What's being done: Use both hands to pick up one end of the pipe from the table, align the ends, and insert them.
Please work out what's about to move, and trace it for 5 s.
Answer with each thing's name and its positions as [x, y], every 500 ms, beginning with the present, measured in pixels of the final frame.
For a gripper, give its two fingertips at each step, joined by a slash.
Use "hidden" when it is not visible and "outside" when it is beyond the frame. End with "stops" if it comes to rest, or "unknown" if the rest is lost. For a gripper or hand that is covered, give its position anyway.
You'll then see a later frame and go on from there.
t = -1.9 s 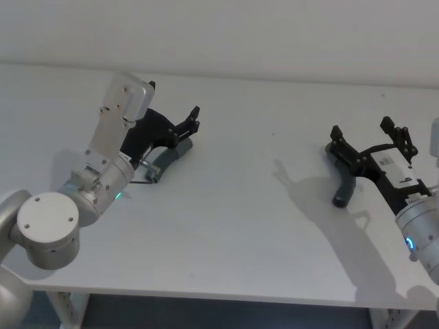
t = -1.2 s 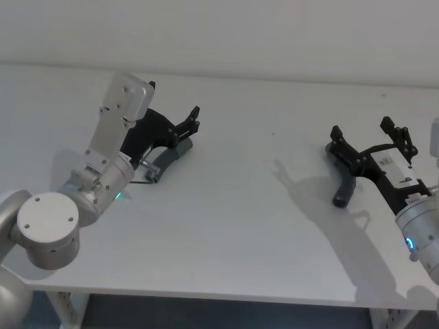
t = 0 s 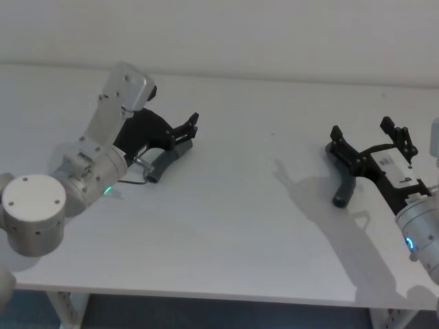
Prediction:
robot's left gripper: [156, 89]/[196, 116] [156, 104]/[192, 134] [152, 116]/[186, 144] [149, 125]/[181, 152] [148, 130]/[179, 157] [151, 134]/[181, 159] [157, 134]/[186, 158] [165, 140]/[193, 164] [170, 146]/[196, 167] [174, 149]/[197, 167] [176, 150]/[196, 167]

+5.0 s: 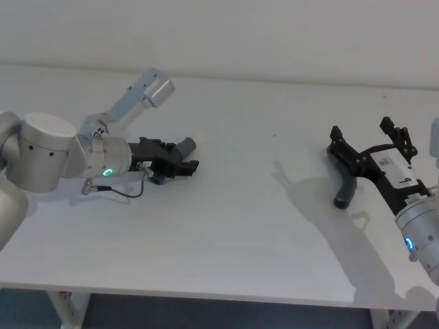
robot's right gripper: [335, 128]/[383, 118] [332, 136]/[378, 126] [331, 153]/[376, 142] [338, 154]/[382, 144] [335, 156]/[378, 144] [334, 162]/[377, 151] [329, 169]/[371, 159] [325, 172]/[367, 162] [323, 173]/[365, 164] [325, 172]/[359, 165] [335, 171]/[348, 168]

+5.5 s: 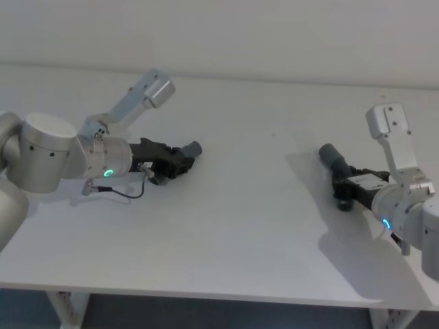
gray hose with white connector: [180, 157] [183, 155] [184, 129] [190, 123] [195, 129] [202, 139] [212, 149] [224, 158] [230, 164] stops
gray corrugated hose: [341, 175] [340, 167] [347, 137] [345, 123] [334, 125] [324, 148] [321, 173] [319, 185] [318, 188] [319, 185] [319, 184]
robot's left gripper: [180, 156]/[191, 164] [182, 152]/[193, 160] [183, 123]/[194, 133] [191, 114]/[199, 126] [196, 122]/[202, 137] [204, 133]/[207, 148] [216, 144]/[218, 159] [228, 153]/[229, 168] [234, 158]/[235, 174] [236, 161]/[236, 176] [239, 158]/[240, 174]
robot's right gripper: [336, 170]/[347, 168] [336, 164]/[346, 161] [341, 134]/[352, 130] [339, 119]/[349, 114] [328, 124]/[337, 116] [316, 148]/[323, 138] [312, 177]/[317, 166] [310, 188]/[315, 176] [310, 191]/[314, 179] [310, 189]/[314, 177] [310, 183]/[315, 172]

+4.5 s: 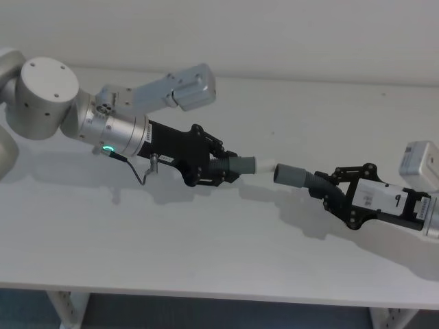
gray hose with white connector: [231, 166] [230, 167] [229, 167] [228, 168] [224, 167] [224, 167] [225, 168] [226, 168] [226, 168] [223, 169] [212, 175]
gray corrugated hose: [319, 185] [319, 184] [319, 183] [319, 182] [318, 184] [315, 183] [314, 182] [312, 181] [310, 181] [307, 179] [304, 177]
robot's left gripper: [236, 161]/[236, 176] [239, 158]/[240, 174] [241, 159]/[242, 175] [235, 162]/[235, 178] [229, 162]/[230, 177] [229, 163]/[230, 178] [232, 164]/[232, 179] [232, 163]/[233, 178] [232, 163]/[233, 178] [230, 164]/[231, 179] [220, 170]/[220, 185]
robot's right gripper: [310, 189]/[314, 177] [310, 183]/[315, 172] [310, 182]/[315, 171] [311, 182]/[315, 171] [310, 186]/[315, 174] [309, 185]/[313, 174] [307, 184]/[312, 173] [305, 185]/[310, 173] [303, 184]/[307, 173] [300, 183]/[304, 171] [298, 181]/[302, 169]

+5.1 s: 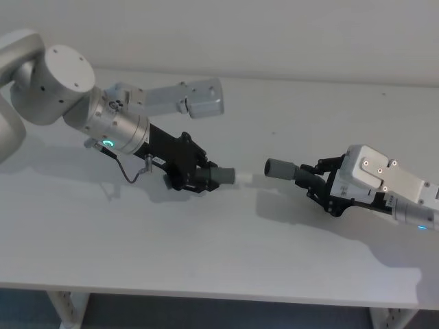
gray hose with white connector: [209, 176] [201, 175] [201, 174] [203, 173] [205, 171] [208, 168] [212, 168] [217, 168] [220, 169] [221, 165] [223, 162]
gray corrugated hose: [304, 177] [304, 178] [303, 180] [302, 178] [300, 178] [299, 180] [298, 183] [297, 185] [298, 182] stops
robot's left gripper: [216, 171]/[217, 186] [206, 171]/[206, 186] [206, 169]/[206, 184] [208, 168]/[208, 183] [209, 167]/[210, 182] [212, 162]/[213, 177] [218, 163]/[219, 178] [222, 162]/[223, 177] [225, 164]/[226, 179] [225, 161]/[226, 176] [228, 155]/[229, 170]
robot's right gripper: [297, 180]/[301, 169] [297, 181]/[301, 170] [297, 183]/[300, 171] [296, 181]/[300, 170] [295, 181]/[298, 170] [293, 183]/[297, 172] [292, 186]/[296, 175] [291, 188]/[295, 177] [292, 185]/[296, 175] stops

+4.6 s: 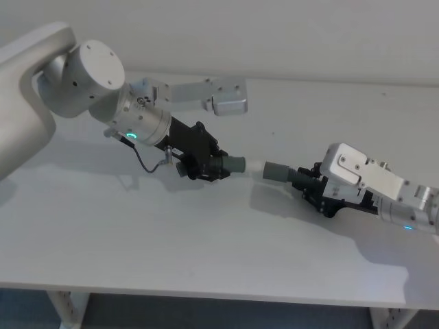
gray hose with white connector: [221, 164] [223, 161] [224, 159] [223, 158] [219, 154] [221, 154] [223, 155] [224, 154] [227, 153] stops
gray corrugated hose: [300, 180] [300, 180] [301, 180] [303, 180] [304, 176] [303, 174] [301, 172] [301, 170] stops
robot's left gripper: [225, 159]/[226, 174] [229, 155]/[230, 170] [230, 155]/[231, 170] [229, 153]/[229, 168] [225, 149]/[226, 164] [226, 149]/[227, 164] [228, 149]/[229, 165] [229, 150]/[230, 165] [232, 148]/[233, 164] [237, 149]/[237, 164] [237, 151]/[237, 166]
robot's right gripper: [295, 183]/[299, 172] [295, 184]/[299, 173] [296, 184]/[300, 173] [298, 183]/[302, 172] [299, 180]/[303, 169] [298, 178]/[303, 168] [297, 176]/[301, 165] [296, 173]/[300, 163] [294, 174]/[299, 163] [294, 172]/[298, 161] [294, 170]/[299, 159]

